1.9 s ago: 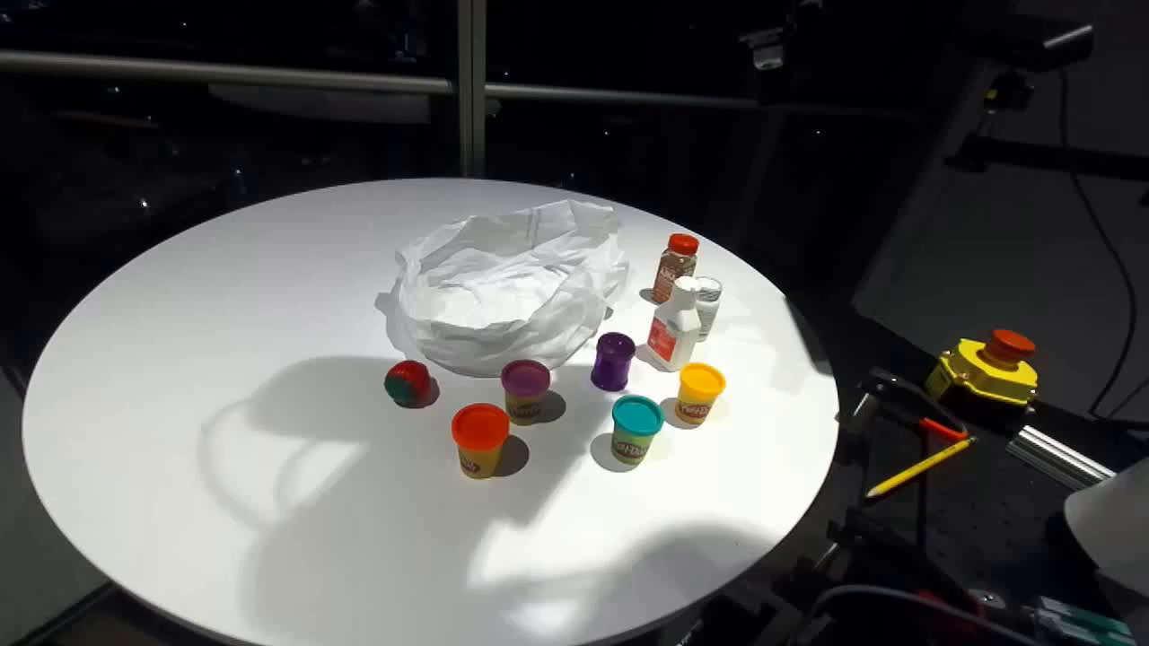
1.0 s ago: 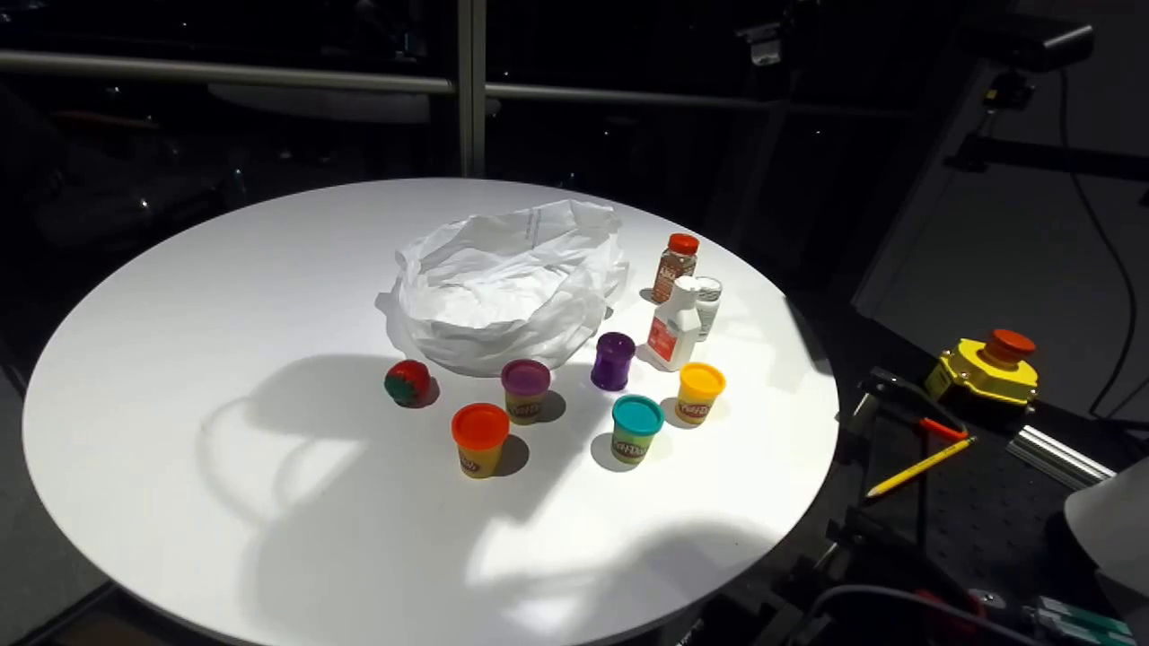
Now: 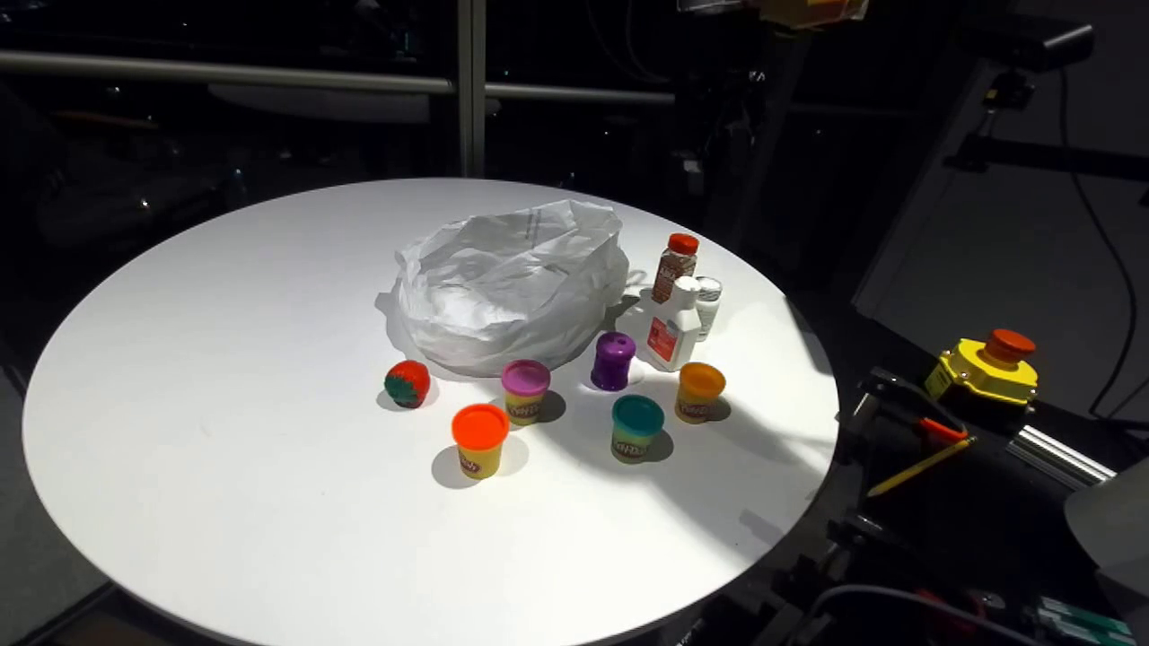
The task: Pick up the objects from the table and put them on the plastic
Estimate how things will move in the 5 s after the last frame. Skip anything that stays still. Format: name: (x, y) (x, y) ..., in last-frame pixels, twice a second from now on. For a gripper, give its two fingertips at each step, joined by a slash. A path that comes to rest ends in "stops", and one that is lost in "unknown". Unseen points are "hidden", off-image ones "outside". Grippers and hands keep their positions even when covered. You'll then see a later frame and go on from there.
red-capped spice bottle: (675, 267) (675, 267) (675, 267) (676, 266) (684, 246) (639, 171) (560, 228) (520, 247) (504, 251) stops
gripper: (738, 170)/(701, 191) (716, 222)/(682, 244) (705, 231)/(671, 252) (697, 248)/(676, 261) (704, 223)/(684, 234) (667, 137)/(642, 140) (586, 202)/(557, 205) (540, 237)/(511, 240) (532, 220)/(486, 223) (557, 187)/(497, 184) (633, 199)/(571, 196)

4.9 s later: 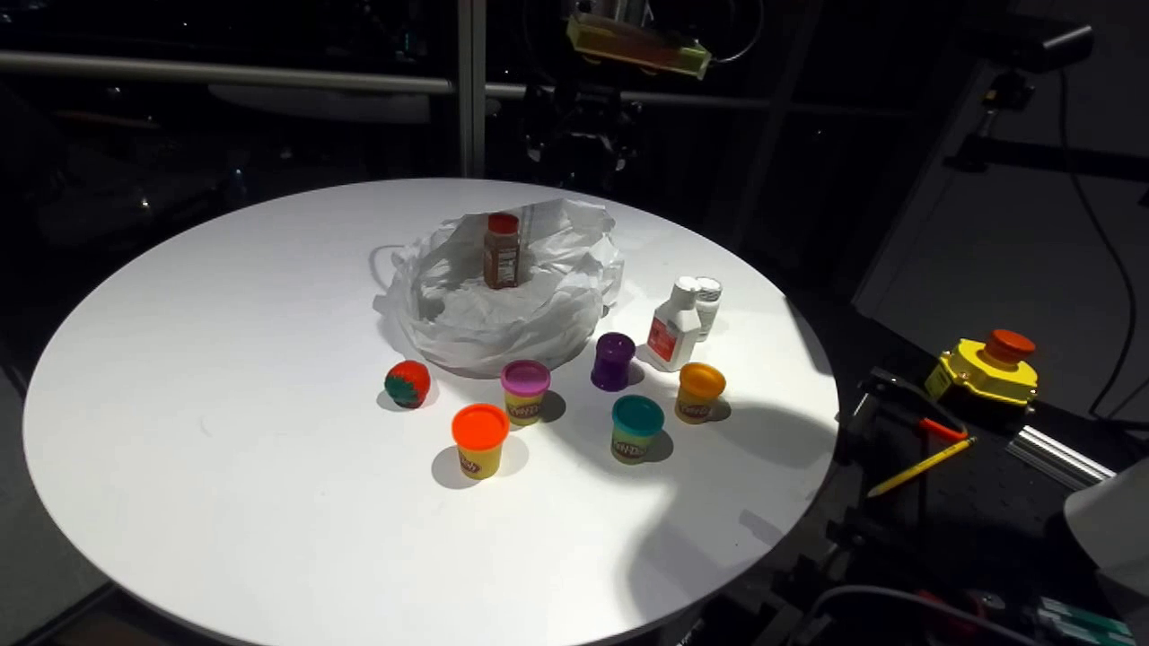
white bottle with red label: (675, 327) (675, 327) (675, 327) (675, 327) (673, 325) (666, 317) (639, 295) (602, 267) (565, 239) (554, 238) (554, 247)
gripper: (607, 187)/(545, 183) (713, 238)/(653, 246) (740, 264)/(684, 272) (727, 268)/(674, 273) (711, 287)/(677, 293) (690, 285)/(670, 287) (684, 251)/(664, 255) (646, 166)/(623, 164) (591, 191)/(567, 187) (566, 202)/(544, 198) (576, 224)/(555, 220)

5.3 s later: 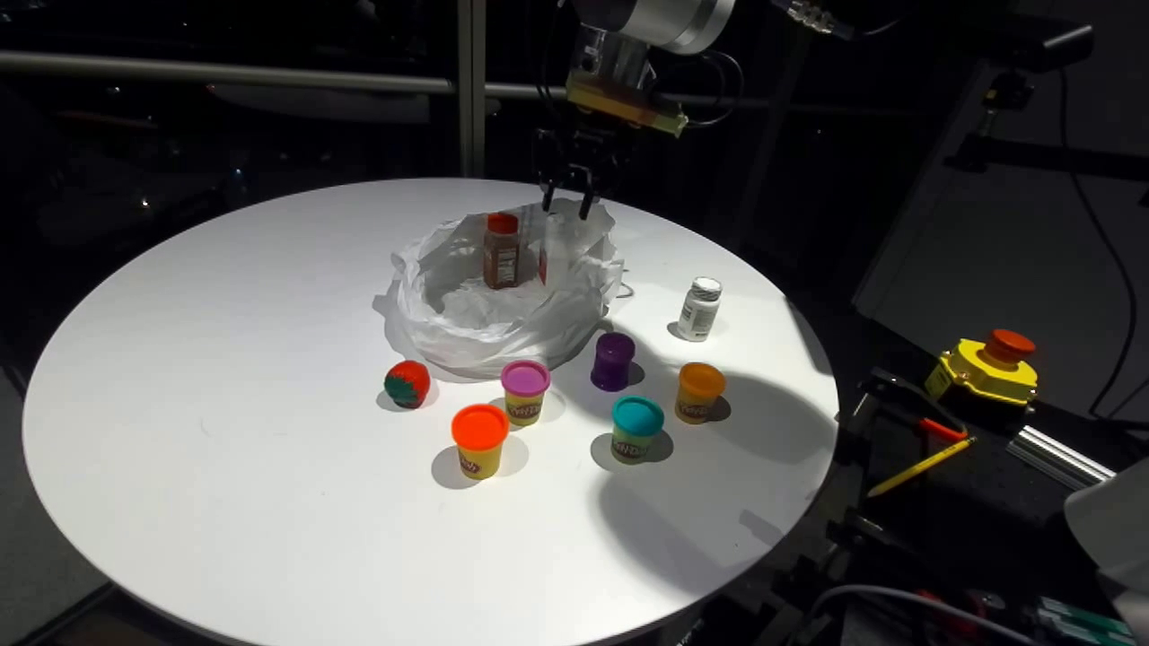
small white pill bottle: (700, 309) (700, 309) (700, 309) (700, 309) (700, 309) (707, 309) (715, 271) (639, 231) (543, 242) (488, 262) (470, 266)
gripper: (582, 217)/(548, 210) (627, 172)/(567, 160) (712, 219)/(657, 221) (724, 256)/(674, 264) (733, 279)/(685, 289) (725, 293)/(699, 297) (737, 259)/(710, 261) (663, 193)/(632, 194) (549, 225)/(518, 228) (496, 247)/(466, 249) (484, 242)/(442, 245)

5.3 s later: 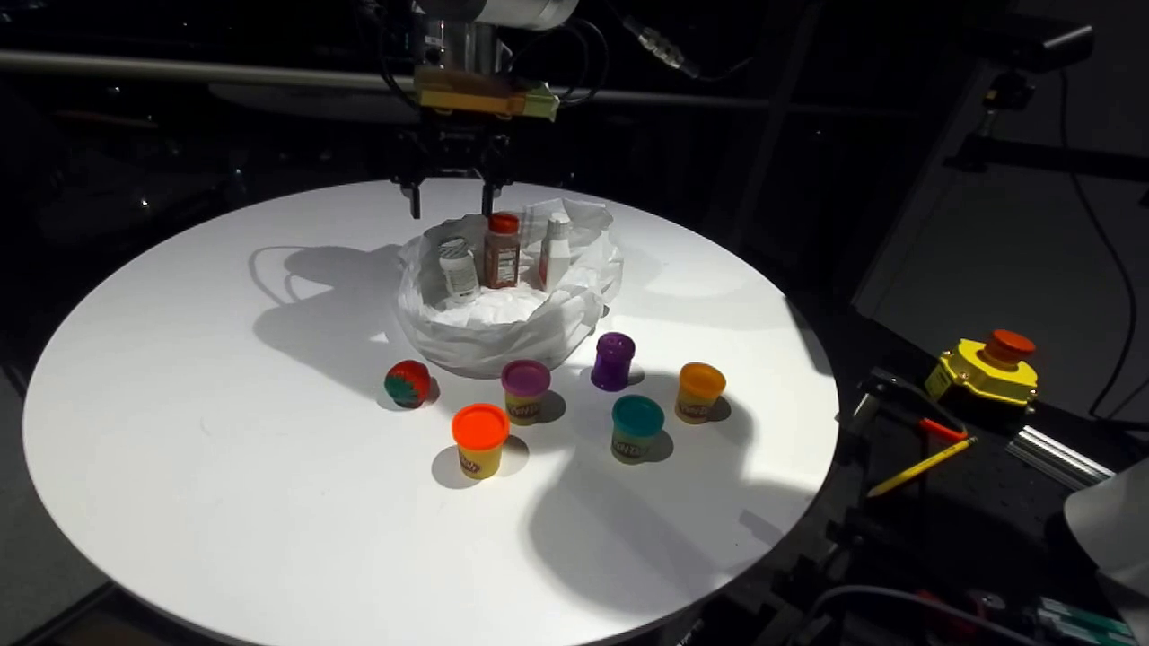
purple jar: (612, 361) (612, 361) (612, 361) (612, 361) (612, 361) (612, 361) (609, 355) (630, 308) (586, 295) (537, 283) (512, 281)
gripper: (485, 214)/(421, 216) (520, 191)/(448, 196) (608, 245)/(542, 255) (674, 315)/(619, 331) (661, 323)/(609, 340) (649, 337)/(607, 353) (630, 337)/(604, 345) (653, 293)/(625, 301) (596, 217)/(564, 223) (545, 245)/(513, 248) (527, 274)/(497, 275)

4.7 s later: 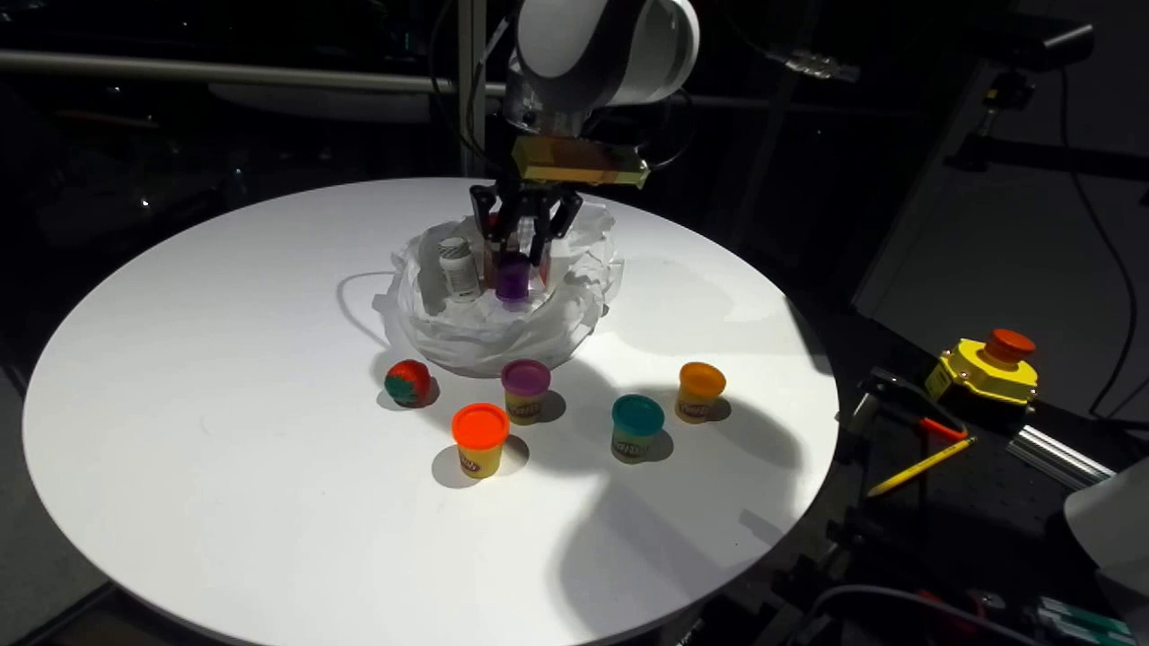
Play-Doh tub with yellow-orange lid: (698, 393) (698, 393) (698, 393) (698, 393) (698, 393) (699, 392) (702, 391) (705, 390) (661, 334) (613, 275) (572, 237)
gripper: (532, 263)/(501, 265) (528, 272)/(491, 273) (549, 245)/(485, 247) (662, 251)/(593, 262) (744, 306)/(676, 307) (749, 343)/(684, 344) (737, 378)/(674, 383) (718, 389)/(678, 392) (724, 341)/(689, 343) (639, 226)/(601, 223) (582, 248)/(547, 245)

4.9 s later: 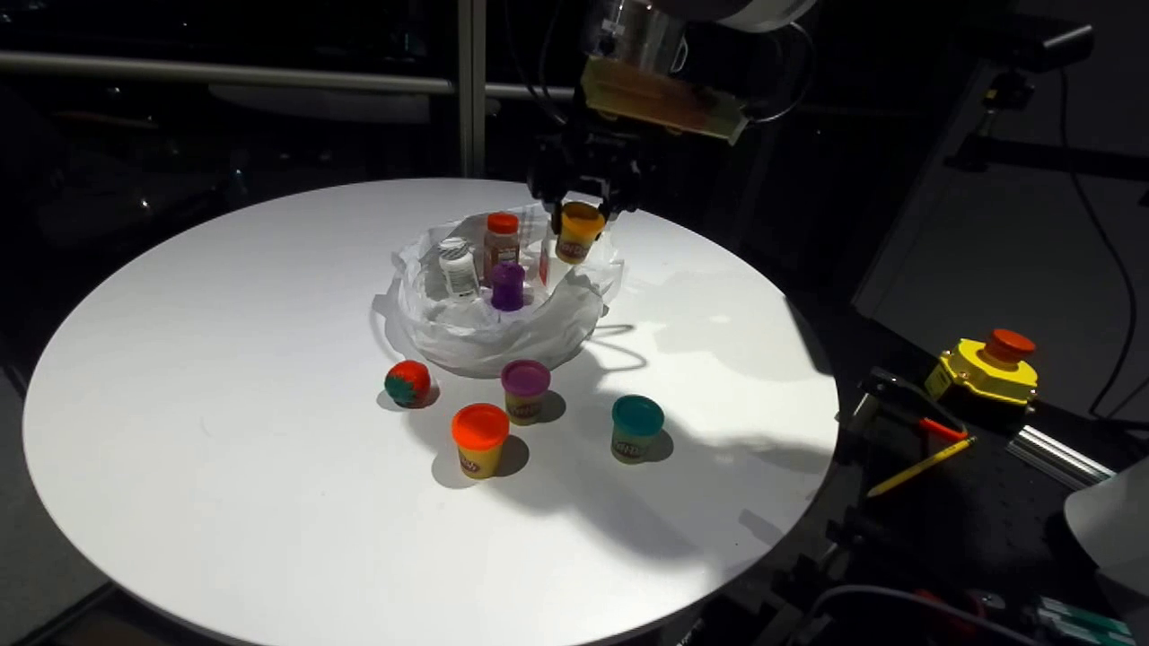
Play-Doh tub with yellow-orange lid: (578, 231) (554, 253) (557, 280) (548, 296) stops
Play-Doh tub with teal lid: (636, 429) (636, 429) (636, 429) (636, 429) (636, 429) (636, 429) (636, 429) (637, 428) (639, 427) (592, 366) (545, 305)
gripper: (591, 237)/(556, 234) (560, 259)/(528, 254) (569, 286)/(538, 281) (575, 264)/(522, 254) (615, 247)/(545, 243) (668, 291)/(602, 320) (674, 356)/(614, 394) (666, 391)/(610, 427) (667, 416)/(619, 449) (650, 405)/(620, 421) (603, 307)/(566, 318)

